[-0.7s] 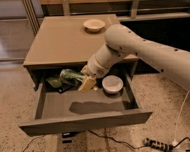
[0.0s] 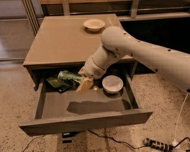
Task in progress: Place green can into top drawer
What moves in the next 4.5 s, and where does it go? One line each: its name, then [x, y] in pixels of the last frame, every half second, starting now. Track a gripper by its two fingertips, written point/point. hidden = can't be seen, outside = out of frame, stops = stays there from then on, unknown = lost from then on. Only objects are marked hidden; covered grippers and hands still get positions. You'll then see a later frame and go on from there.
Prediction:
green can: [70, 79] [68, 84] [65, 90] [63, 94] [61, 97] [59, 100] [59, 100] [59, 100] [65, 107] [71, 114]
robot gripper: [78, 92]/[75, 77] [75, 97]/[73, 82] [72, 101]/[70, 86] [70, 105]/[67, 91] [67, 108]/[65, 94] [66, 110]/[64, 96] [66, 110]/[64, 96] [66, 112]/[63, 96] [69, 114]/[63, 93] [71, 117]/[64, 91]

